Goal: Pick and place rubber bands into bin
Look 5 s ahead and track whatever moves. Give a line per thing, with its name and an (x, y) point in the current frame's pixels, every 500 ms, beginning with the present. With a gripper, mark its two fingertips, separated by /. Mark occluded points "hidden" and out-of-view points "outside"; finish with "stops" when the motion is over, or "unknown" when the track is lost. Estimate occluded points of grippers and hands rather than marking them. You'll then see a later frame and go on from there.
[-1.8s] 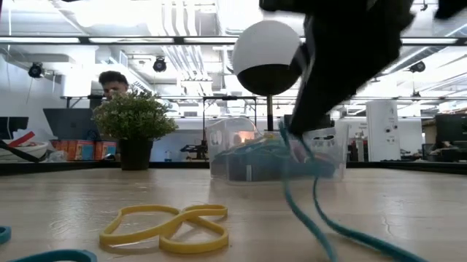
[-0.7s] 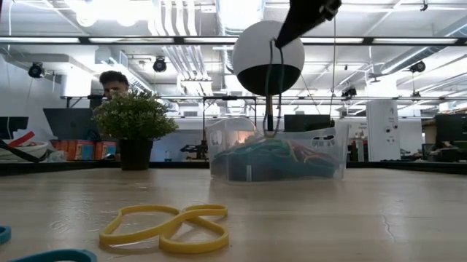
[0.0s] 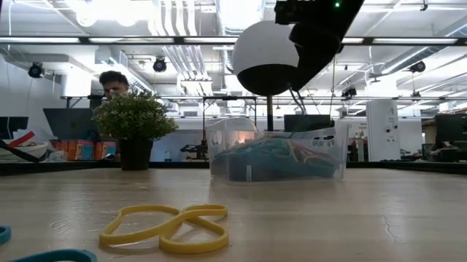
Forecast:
teal rubber band: (298, 120) (310, 132) (306, 143) (305, 148) stops
yellow rubber band: (167, 228) (167, 228) (167, 228) (167, 228) (167, 228) (167, 228) (166, 226) (165, 220) (164, 206) (164, 193) (180, 163)
robot's left gripper: outside outside outside (89, 74)/(53, 53) (152, 135)/(133, 127) (177, 157)/(161, 152) (144, 201)/(125, 204) (133, 205)/(116, 208) (129, 206)/(126, 207) (109, 203)/(109, 203) (184, 66)/(184, 66)
robot's right gripper: (295, 89)/(295, 89) (301, 110)/(301, 110) (290, 106)/(291, 108) (312, 65)/(303, 77) (380, 12)/(363, 36) (405, 0)/(386, 27) (405, 4)/(387, 29) (390, 8)/(376, 30) (387, 11)/(375, 29) (386, 13)/(377, 27) (386, 15)/(378, 27)

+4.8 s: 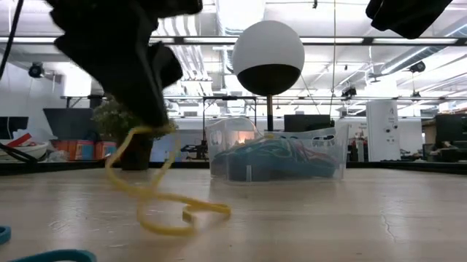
yellow rubber band: (163, 185) (206, 129) (248, 73) (260, 84) (266, 113) (269, 123) (271, 131) (273, 140) (274, 145) stops
robot's left gripper: (157, 123)/(157, 123) (213, 14)/(213, 14) (248, 23)/(248, 23) (256, 48)/(256, 48) (262, 96)/(262, 96) (263, 94)/(265, 92) (264, 86)/(270, 77) (180, 40)/(166, 8) (99, 44)/(56, 9) (40, 165)/outside (13, 239)/outside
robot's right gripper: (386, 14)/(378, 27) (386, 16)/(378, 28) (387, 16)/(378, 29) (391, 30)/(382, 41) (396, 53)/(388, 61) (396, 55)/(388, 63) (396, 54)/(388, 62) (393, 52)/(386, 60) (377, 48)/(371, 56) (370, 45)/(364, 53) (370, 44)/(364, 52)

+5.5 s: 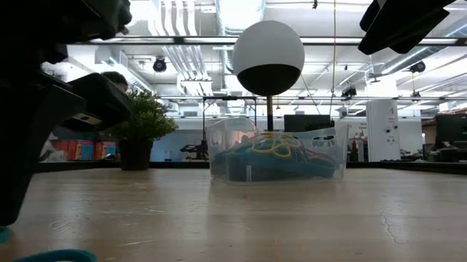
teal rubber band: (31, 249) (28, 251) (19, 255) (7, 257) (58, 211) (185, 99) (247, 70) (254, 104) (256, 128) (259, 141) (260, 146)
robot's left gripper: outside outside outside outside outside (187, 48)/(187, 47) (250, 41)/(250, 41) (259, 59)/(259, 59) (262, 97)/(262, 97) (265, 89)/(272, 81) (282, 35)/(291, 18)
robot's right gripper: (368, 44)/(363, 51) (368, 43)/(363, 50) (368, 42)/(363, 49) (368, 42)/(363, 49) (370, 42)/(365, 50) (384, 42)/(377, 50) (398, 47)/(391, 54) (397, 45)/(389, 52) (404, 31)/(395, 39) (396, 15)/(385, 22) outside

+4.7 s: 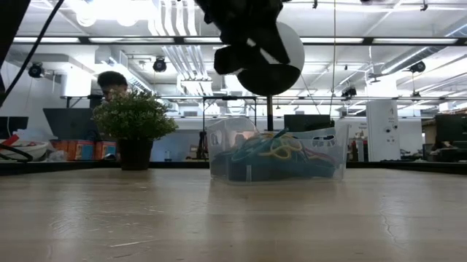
robot's left gripper: (272, 77)/(281, 65) outside outside outside outside (166, 3)/outside (145, 9)/outside (133, 6)/outside (117, 0)/outside (105, 12)/outside (109, 12)/outside
robot's right gripper: outside/(380, 2) outside outside outside outside outside (365, 18)/(363, 23) (365, 25)/(363, 29) (371, 19)/(368, 24) (370, 21)/(368, 25) (367, 27)/(365, 30)

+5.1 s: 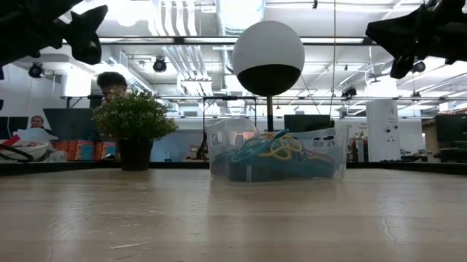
robot's left gripper: (109, 11)/outside (101, 8)/outside (114, 47)/(101, 35) (112, 69)/(99, 59) (110, 68)/(96, 59) (111, 78)/(97, 70) (111, 84)/(98, 76) (112, 83)/(98, 75) stops
robot's right gripper: (366, 28)/(365, 31) (366, 28)/(365, 31) (362, 46)/(361, 49) (362, 53)/(361, 57) (363, 53)/(362, 57) (363, 58)/(361, 62) (361, 75)/(359, 78) (366, 72)/(363, 75) (366, 68)/(364, 71) stops

